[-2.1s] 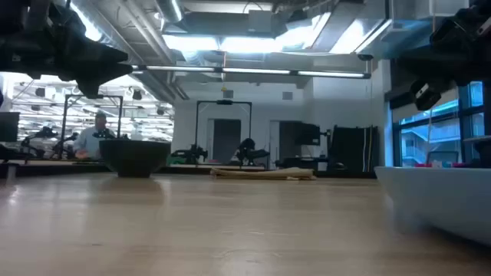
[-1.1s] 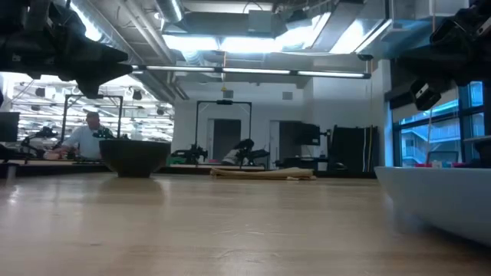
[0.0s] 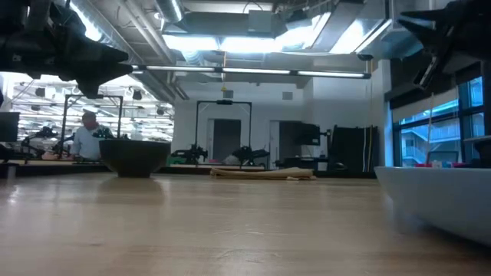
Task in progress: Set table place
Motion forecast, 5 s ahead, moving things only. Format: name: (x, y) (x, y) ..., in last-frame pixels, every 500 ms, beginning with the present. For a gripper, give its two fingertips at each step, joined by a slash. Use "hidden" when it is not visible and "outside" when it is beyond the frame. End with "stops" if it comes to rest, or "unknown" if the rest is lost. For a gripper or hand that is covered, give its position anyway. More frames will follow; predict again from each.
light blue plate: (454, 201) (454, 201) (454, 201) (454, 201) (454, 201) (454, 201) (454, 201) (454, 201) (454, 201) (454, 201) (437, 156)
robot's left gripper: (133, 68)/(129, 58) (121, 3)/outside outside outside outside stops
robot's right gripper: (400, 20)/(398, 25) (394, 21)/(392, 25) outside outside (487, 25)/(485, 32) (446, 72)/(444, 78) (452, 96)/(450, 99) (451, 113)/(433, 129) (462, 155)/(441, 162) (461, 174)/(439, 178) (458, 201)/(437, 201)

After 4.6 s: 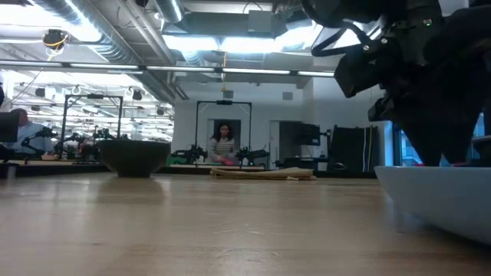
light blue plate: (454, 201) (433, 144) (411, 88) (305, 97) (241, 154) (240, 178) stops
robot's left gripper: outside outside outside outside outside outside outside outside outside (219, 13)/outside (182, 86)/(196, 77)
robot's right gripper: (454, 175)/(433, 179) (456, 202)/(436, 201) (433, 166)/(433, 166) (275, 97)/(275, 97) (292, 158)/(292, 158) (291, 184)/(293, 185) (292, 164)/(297, 167) (263, 50)/(267, 58) outside outside outside

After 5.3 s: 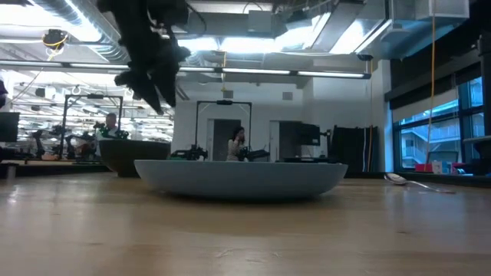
dark green bowl: (134, 157) (134, 157) (134, 157) (156, 90) (231, 82) (237, 131) (240, 135) (243, 140) (245, 144) stops
robot's left gripper: (161, 112)/(173, 108) (154, 139)/(167, 140) (152, 154)/(158, 156) (183, 73)/(183, 73) (263, 62)/(264, 62) (278, 117)/(278, 117) (290, 123)/(303, 120) (277, 45)/(291, 37) outside outside outside
robot's right gripper: outside outside outside outside outside outside outside outside (421, 94)/(427, 99) (397, 88)/(404, 95) (399, 87)/(405, 94)

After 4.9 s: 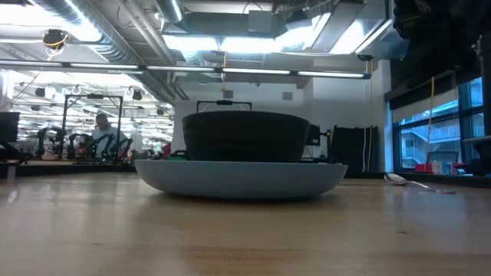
robot's right gripper: (399, 87)/(405, 94) (391, 70)/(396, 80) (362, 31)/(366, 44) (352, 10)/(354, 25) (348, 14)/(351, 29) stops

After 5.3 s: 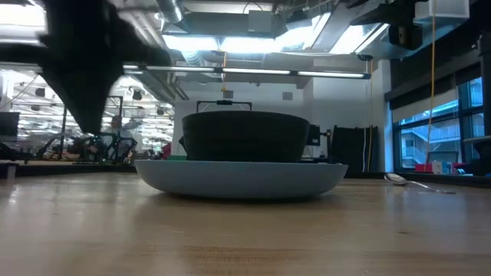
metal fork: (71, 136) (108, 170) (112, 180) (114, 187) stops
metal spoon: (414, 183) (414, 183) (414, 183) (414, 183) (414, 183) (414, 183) (414, 183) (414, 183) (401, 163) (362, 85) (324, 15)
robot's left gripper: (92, 133)/(92, 133) (133, 166)/(134, 166) (134, 187)/(136, 187) (135, 151)/(147, 151) (177, 56)/(187, 51) (188, 39)/(195, 36) (188, 40)/(196, 36) (188, 39)/(195, 36) (188, 39)/(195, 36) (187, 28)/(194, 23) outside
robot's right gripper: (347, 16)/(349, 30) (354, 10)/(354, 25) (354, 9)/(354, 25) (354, 19)/(355, 33) (401, 121)/(409, 126) (407, 166)/(416, 169) (406, 176)/(416, 178) (404, 193)/(414, 194) (410, 196)/(411, 196) (366, 140)/(367, 140) (318, 24)/(318, 25)

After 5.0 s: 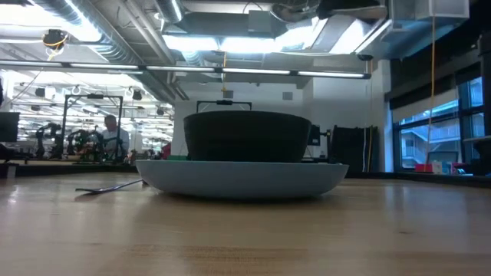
metal spoon: (325, 13) (302, 44) (298, 109) (293, 126) stops
robot's left gripper: outside (184, 2)/(185, 2) (179, 4)/(180, 4) (179, 5)/(182, 4) (181, 4)/(181, 4) outside outside outside outside outside outside
robot's right gripper: (318, 24)/(318, 25) (298, 54)/(298, 55) (286, 124)/(286, 125) (276, 144)/(277, 145) (270, 136)/(272, 139) (254, 36)/(255, 42) outside/(288, 1) outside outside outside outside/(352, 4)

